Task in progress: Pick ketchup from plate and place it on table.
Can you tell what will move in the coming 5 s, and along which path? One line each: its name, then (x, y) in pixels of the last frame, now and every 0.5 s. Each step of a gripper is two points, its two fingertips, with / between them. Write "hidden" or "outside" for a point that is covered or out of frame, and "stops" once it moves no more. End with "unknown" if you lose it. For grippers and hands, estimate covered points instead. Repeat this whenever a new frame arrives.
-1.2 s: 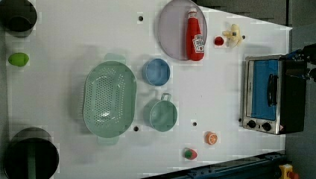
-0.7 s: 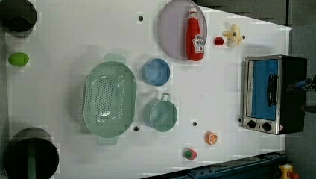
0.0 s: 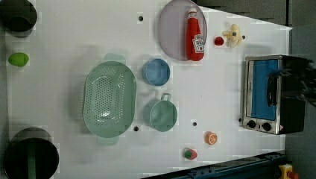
red ketchup bottle: (195, 37) (195, 37) (195, 37) (195, 37) (195, 37) (195, 36) (195, 35) (203, 37) (239, 45) (268, 57) (238, 81)
black robot gripper: (269, 74)/(281, 95) (233, 65)/(249, 78) (223, 52)/(239, 61) (208, 51)/(224, 57) (193, 43)/(208, 48) (189, 39)/(201, 43) (186, 36)/(196, 39) (194, 37)/(204, 41) (229, 44)/(240, 47) (257, 57)/(269, 60) (229, 80)/(240, 83)

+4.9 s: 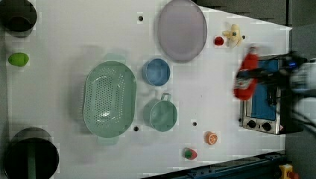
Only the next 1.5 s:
red ketchup bottle: (246, 75) (212, 100) (206, 91) (204, 89)
black robot gripper: (236, 75)/(248, 78) (205, 99)/(214, 100) (203, 88)/(217, 94) (227, 66)/(242, 74)

